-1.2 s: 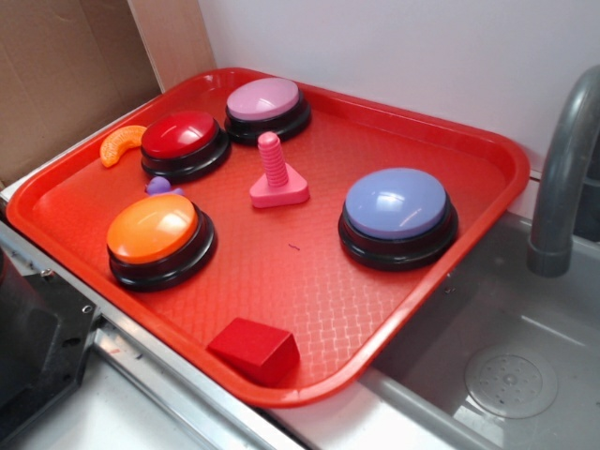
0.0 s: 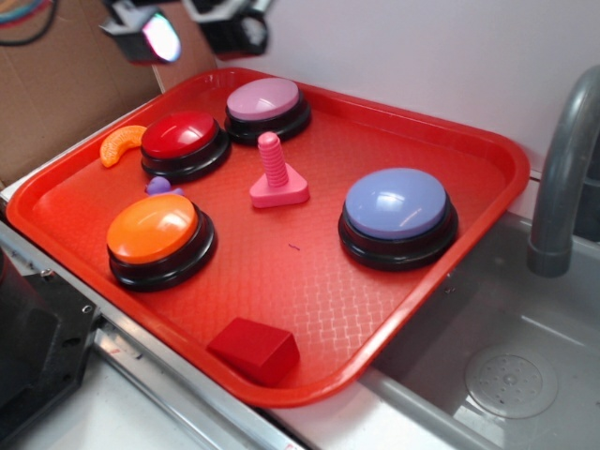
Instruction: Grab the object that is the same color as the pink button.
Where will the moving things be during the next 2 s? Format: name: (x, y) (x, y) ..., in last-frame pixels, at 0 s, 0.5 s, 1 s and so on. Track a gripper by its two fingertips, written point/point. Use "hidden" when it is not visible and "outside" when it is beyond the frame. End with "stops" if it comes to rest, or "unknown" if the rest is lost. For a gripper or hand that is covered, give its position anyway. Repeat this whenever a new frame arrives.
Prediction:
pink plastic toy bolt: (277, 177) (277, 177) (277, 177) (273, 149) (270, 132)
robot's right gripper: (185, 71)/(255, 63) (249, 139)/(319, 127) (248, 162)/(310, 157) (262, 157)/(299, 155) (254, 57)/(290, 59)

